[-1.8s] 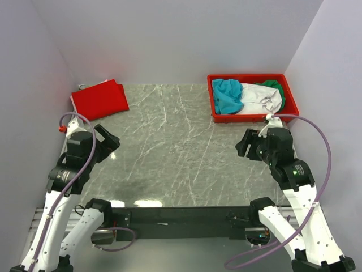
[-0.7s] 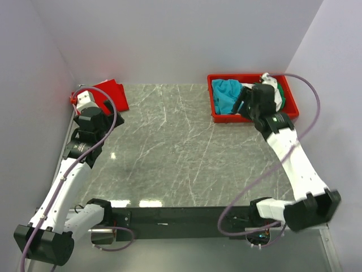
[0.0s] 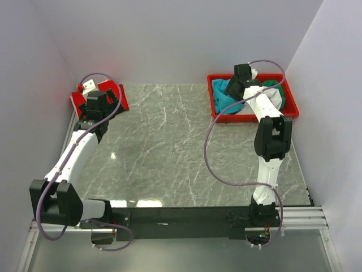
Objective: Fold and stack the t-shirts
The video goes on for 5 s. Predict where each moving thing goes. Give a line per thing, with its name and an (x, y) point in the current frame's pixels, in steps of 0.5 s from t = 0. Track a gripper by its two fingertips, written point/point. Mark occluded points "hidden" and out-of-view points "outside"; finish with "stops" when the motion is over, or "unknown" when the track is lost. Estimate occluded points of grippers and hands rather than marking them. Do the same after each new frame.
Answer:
teal t-shirt: (227, 96) (227, 96) (227, 96) (225, 94) (224, 91) (209, 105) (184, 133) (181, 149) stops
robot's left gripper: (101, 114)/(118, 105) (101, 115)/(118, 105) (99, 115)/(116, 105) (99, 114)/(116, 104) (104, 115)/(120, 106) (107, 117)/(122, 108) (106, 121)/(121, 113) (133, 148)/(148, 142) (142, 169)/(152, 165) (148, 178)/(157, 176) (158, 177)/(158, 177)
robot's right gripper: (228, 95)/(238, 100) (229, 101)/(238, 106) (225, 107)/(232, 112) (225, 103)/(225, 103) (232, 71)/(232, 71) (215, 75)/(215, 75) (203, 110)/(212, 111) (219, 144)/(229, 148) (212, 154)/(220, 157) (209, 153)/(217, 157) (208, 154)/(216, 157)

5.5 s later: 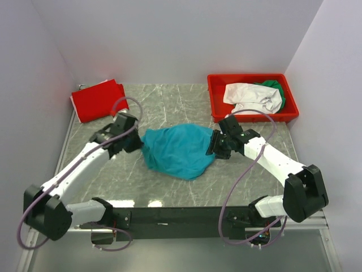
teal t-shirt: (180, 150) (180, 148) (179, 147) (180, 139) (184, 130) (183, 130) (179, 133) (179, 133) (180, 136) (182, 140) (184, 143)
robot's left gripper: (143, 146)/(143, 146) (137, 141)/(137, 141) (136, 136)/(136, 136) (131, 131)/(131, 131) (118, 118)/(118, 118) (125, 144)/(125, 144) (126, 145)/(126, 145) (126, 145)/(126, 145) (125, 140)/(125, 140) (123, 141)/(123, 141) (122, 142)/(122, 142)
robot's right gripper: (207, 154)/(215, 156) (204, 154)/(213, 157) (202, 156)/(210, 160) (208, 153)/(208, 153) (220, 102)/(221, 102) (207, 145)/(214, 146) (207, 149)/(213, 151) (203, 144)/(209, 145) (212, 140)/(212, 140) (226, 162)/(226, 162) (222, 165)/(229, 166)

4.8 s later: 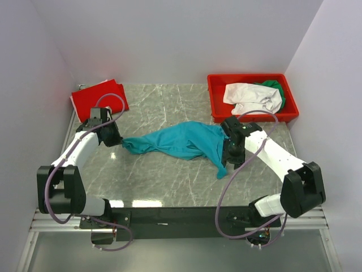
teal t-shirt: (184, 143) (184, 143) (184, 143) (184, 143) (184, 143) (184, 143) (182, 135) (182, 119) (181, 105) (176, 134) (173, 161)
robot's left gripper: (123, 142)/(123, 142) (122, 142)/(122, 142) (121, 142)/(121, 142) (120, 142)/(120, 142) (120, 142)/(120, 142) (120, 142)/(120, 142) (120, 136)/(120, 136) (110, 95)/(110, 95) (83, 69)/(83, 69) (100, 121)/(100, 121) (116, 146)/(116, 146)
robot's right gripper: (225, 166)/(234, 168) (212, 172)/(218, 173) (212, 173)/(219, 174) (215, 173)/(222, 175) (220, 177)/(226, 178) (221, 176)/(224, 177) (226, 162)/(226, 162) (250, 105)/(250, 105) (268, 92)/(268, 92) (257, 104)/(261, 106) (219, 150)/(228, 152)

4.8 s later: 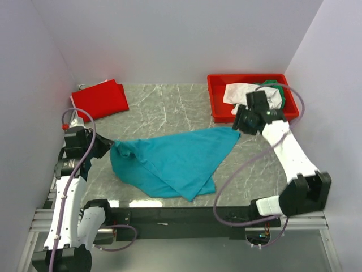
teal t-shirt: (173, 161) (173, 161) (173, 161) (173, 161) (173, 161) (173, 162) (170, 158) (179, 106) (184, 102) (179, 139) (176, 130)
robot's left gripper: (113, 142)/(113, 142) (119, 149)/(119, 149) (119, 151)/(119, 151) (117, 153)/(117, 153) (117, 154)/(117, 154) (113, 148)/(113, 148) (114, 129)/(114, 129) (110, 54)/(110, 54) (92, 66)/(92, 66) (86, 83)/(86, 83) (104, 69)/(104, 69)
robot's right gripper: (234, 128)/(244, 131) (199, 183)/(208, 183) (182, 205)/(191, 203) (183, 203)/(191, 201) (186, 199)/(188, 199) (197, 187)/(197, 187) (230, 151)/(230, 151) (248, 61)/(248, 61) (262, 92)/(262, 92) (265, 109)/(265, 109) (256, 97)/(256, 97)

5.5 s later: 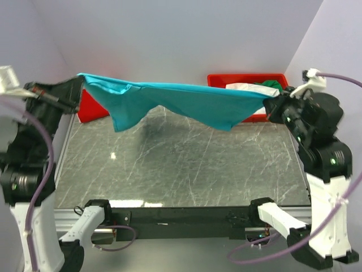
teal t-shirt: (176, 102) (171, 134) (176, 154) (180, 161) (180, 161) (180, 162) (179, 156) (175, 145) stops
robot's left gripper: (82, 74)/(82, 74) (55, 76)/(55, 76) (121, 82)/(125, 80) (133, 91)/(147, 85) (133, 137)/(147, 127) (135, 147)/(148, 137) (139, 141)/(152, 131) (135, 127)/(148, 117) (133, 123)/(147, 114) (132, 136)/(149, 128) (126, 176)/(140, 167)
robot's right gripper: (266, 99)/(266, 99) (282, 94)/(282, 94) (239, 107)/(240, 107) (233, 94)/(245, 98) (223, 133)/(234, 137) (217, 147)/(227, 151) (214, 144)/(223, 149) (213, 136)/(223, 140) (214, 134)/(224, 138) (219, 129)/(229, 133) (221, 144)/(231, 148)

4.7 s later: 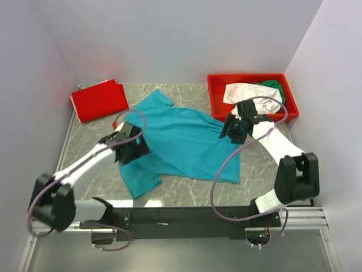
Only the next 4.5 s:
robot's left gripper: (130, 161)/(147, 153) (125, 185)/(138, 177) (130, 196)/(140, 191) (132, 200)/(138, 195) (135, 197)/(137, 196) (142, 181)/(142, 181) (138, 159)/(138, 159) (137, 153)/(137, 153) (136, 153)/(136, 153) (133, 151)/(133, 151)
robot's right gripper: (220, 137)/(231, 142) (220, 148)/(230, 152) (220, 148)/(230, 152) (220, 148)/(229, 152) (219, 148)/(229, 152) (230, 151)/(239, 156) (235, 168)/(242, 172) (234, 175)/(239, 178) (233, 180)/(237, 182) (237, 183)/(237, 183)

